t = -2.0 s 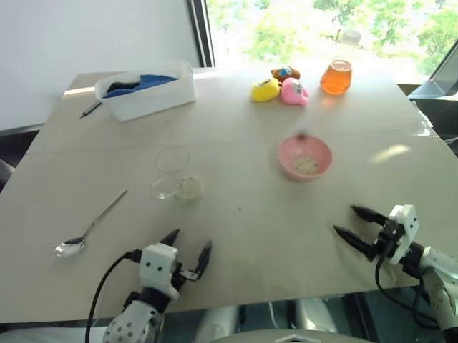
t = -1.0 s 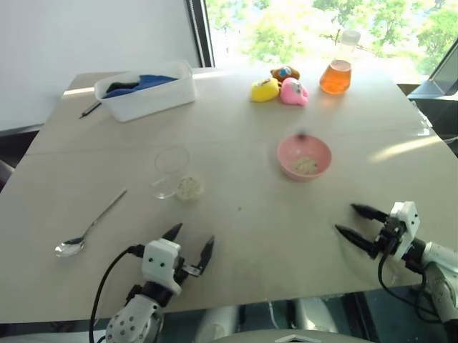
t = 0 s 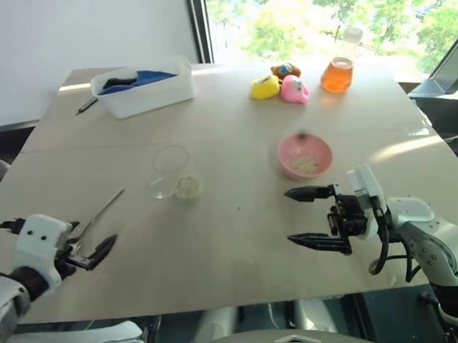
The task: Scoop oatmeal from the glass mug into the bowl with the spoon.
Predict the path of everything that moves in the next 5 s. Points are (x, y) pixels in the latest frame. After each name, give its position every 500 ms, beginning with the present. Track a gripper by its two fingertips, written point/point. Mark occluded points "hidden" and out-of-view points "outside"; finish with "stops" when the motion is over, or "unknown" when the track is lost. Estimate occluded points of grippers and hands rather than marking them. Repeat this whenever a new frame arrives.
metal spoon: (87, 226) (84, 227) (83, 232) (94, 247) (144, 246) (212, 217) (235, 211) (240, 204) (241, 203) (242, 202) (260, 178)
glass mug with oatmeal: (176, 174) (173, 175) (166, 179) (168, 178) (172, 176) (172, 176) (169, 177) stops
left gripper: (79, 222)/(117, 234) (67, 221)/(100, 232) (87, 234)/(90, 237) (95, 247)/(99, 249) (145, 248)/(148, 250) (212, 217)/(215, 220) (234, 211)/(237, 214) (238, 204)/(241, 207) (240, 204)/(243, 207) (240, 203)/(243, 206) (174, 197)/(187, 198)
right gripper: (287, 237)/(284, 194) (278, 229)/(278, 187) (279, 229)/(280, 188) (281, 226)/(281, 185) (280, 223)/(283, 186) (262, 208)/(271, 183) (241, 186)/(257, 174) (241, 184)/(255, 176) (242, 179)/(250, 175) (241, 175)/(245, 174) (264, 151)/(268, 150)

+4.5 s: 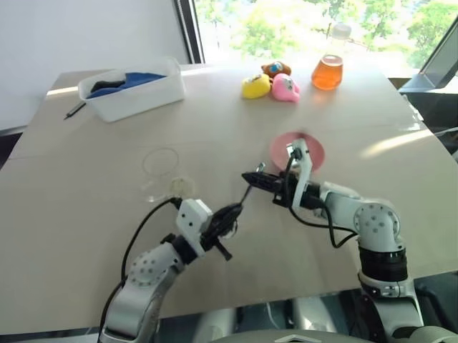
metal spoon: (242, 202) (260, 178) (278, 154) (277, 142) (279, 143) (280, 146) (281, 148) (270, 125) (240, 108) (235, 109) (221, 109)
glass mug with oatmeal: (168, 177) (168, 177) (168, 177) (168, 177) (172, 176) (172, 176) (173, 186) (179, 178) (188, 173) (188, 172) (199, 169)
left gripper: (240, 203)/(243, 206) (174, 197)/(187, 198) (108, 191)/(131, 190) (115, 191)/(135, 191) (122, 206)/(142, 207) (134, 192)/(152, 193) (142, 185)/(151, 186) (149, 173)/(155, 175) (162, 165)/(167, 168) (162, 164)/(168, 167) (172, 158)/(177, 161)
right gripper: (241, 175)/(245, 174) (264, 151)/(268, 150) (288, 128)/(291, 126) (288, 114)/(291, 112) (290, 116)/(293, 114) (291, 119)/(294, 117) (291, 122)/(294, 120) (282, 94)/(285, 92) (250, 70)/(253, 68) (243, 71)/(246, 69) (223, 70)/(225, 68)

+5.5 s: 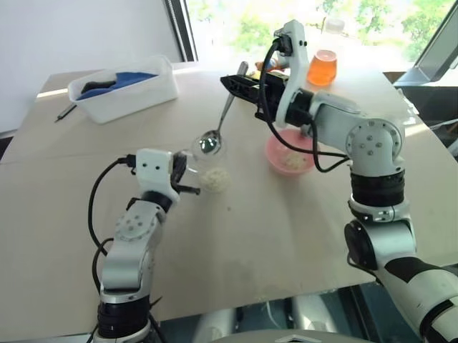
metal spoon: (223, 114) (233, 140) (239, 126) (259, 120) (271, 115) (277, 112) (281, 109) (298, 107) (315, 108) (309, 111) (291, 107)
glass mug with oatmeal: (209, 164) (218, 151) (223, 159) (232, 161) (240, 158) (246, 155) stops
left gripper: (181, 152)/(186, 155) (192, 142)/(197, 145) (198, 146)/(203, 149) (208, 142)/(212, 145) (217, 139)/(221, 141) (223, 137)/(227, 139) (224, 137)/(228, 139) (223, 136)/(228, 139) (222, 137)/(226, 140) (221, 138)/(225, 140) (220, 141)/(224, 143)
right gripper: (220, 79)/(223, 77) (223, 116)/(227, 114) (236, 101)/(240, 99) (262, 94)/(265, 91) (281, 89)/(284, 87) (290, 86)/(294, 83) (298, 84)/(301, 82) (316, 83)/(319, 81) (326, 85)/(329, 83) (305, 90)/(308, 88) (289, 78)/(292, 75)

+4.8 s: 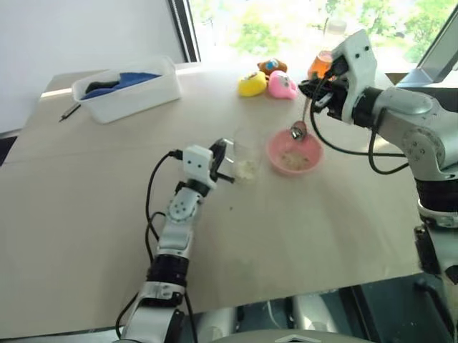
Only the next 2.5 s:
metal spoon: (304, 111) (271, 101) (254, 120) (241, 146) (236, 156) (236, 157)
glass mug with oatmeal: (245, 155) (241, 154) (236, 157) (231, 161) (229, 163) (228, 164)
left gripper: (222, 139)/(226, 141) (217, 143)/(221, 146) (211, 147)/(216, 150) (205, 151)/(210, 154) (199, 156)/(210, 160) (193, 162)/(213, 168)
right gripper: (298, 86)/(301, 84) (276, 66)/(280, 63) (259, 69)/(264, 66) (243, 77)/(249, 73) (249, 68)/(255, 65) (270, 48)/(276, 45)

